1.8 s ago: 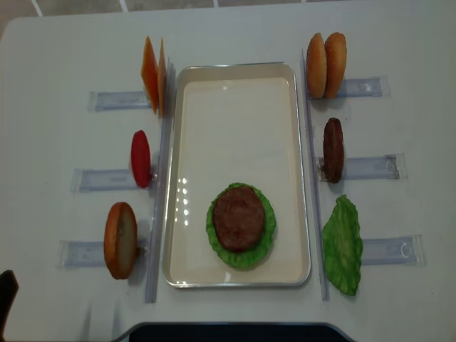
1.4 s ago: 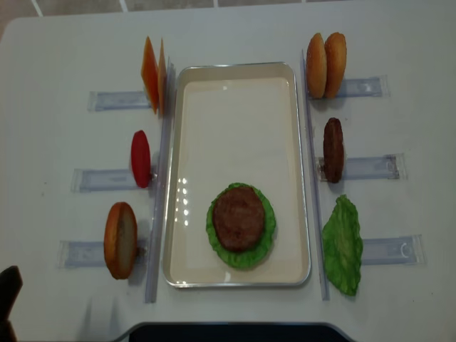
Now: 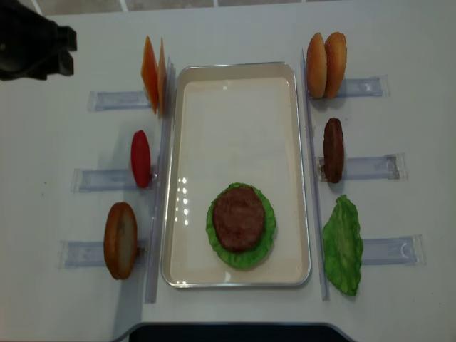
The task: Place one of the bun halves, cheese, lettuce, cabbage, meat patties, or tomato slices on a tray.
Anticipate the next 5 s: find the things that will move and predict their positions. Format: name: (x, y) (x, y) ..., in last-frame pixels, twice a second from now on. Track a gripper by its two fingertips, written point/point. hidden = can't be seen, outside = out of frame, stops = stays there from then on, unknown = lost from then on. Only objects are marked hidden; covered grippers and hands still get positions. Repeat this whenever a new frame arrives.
orange cheese slice: (162, 77) (162, 77) (162, 77) (162, 77) (162, 77) (162, 77) (162, 77) (172, 91) (182, 105) (193, 125) (213, 168)
black robot gripper: (46, 79)/(71, 74) (66, 40)/(90, 36) (88, 43)/(110, 38) (119, 52)/(141, 48) (145, 58)/(168, 55) (154, 70)/(176, 68) (157, 73)/(167, 73) (166, 85)/(175, 86) (175, 98)/(183, 99) (186, 118)/(193, 118) (205, 165)/(212, 163)

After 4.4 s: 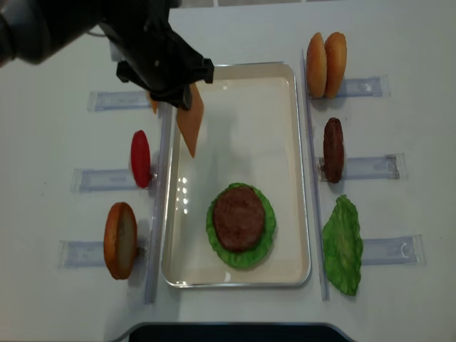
orange cheese slice: (190, 117) (209, 159) (228, 202) (237, 214) (241, 212) (242, 213) (239, 215) (234, 219) stops
black robot gripper: (182, 108)/(190, 109) (201, 155)/(209, 154) (220, 202)/(228, 199) (230, 216)/(237, 213) (235, 214)/(242, 210) (236, 215)/(244, 211) (229, 225)/(242, 216) (208, 222)/(225, 207) (191, 183)/(210, 166) (157, 142)/(180, 128) (78, 125)/(105, 118)

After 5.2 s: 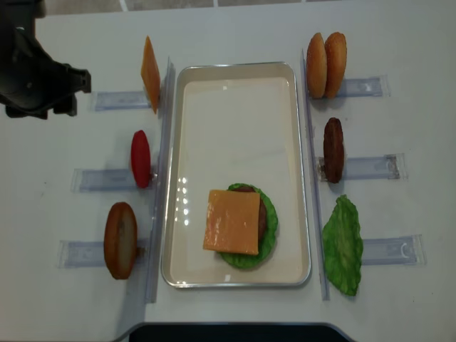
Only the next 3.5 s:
black robot gripper: (46, 118)/(75, 114) (29, 141)/(59, 136) (30, 216)/(53, 196) (20, 277)/(36, 239) (6, 323)/(15, 267) (1, 340)/(18, 275) stops

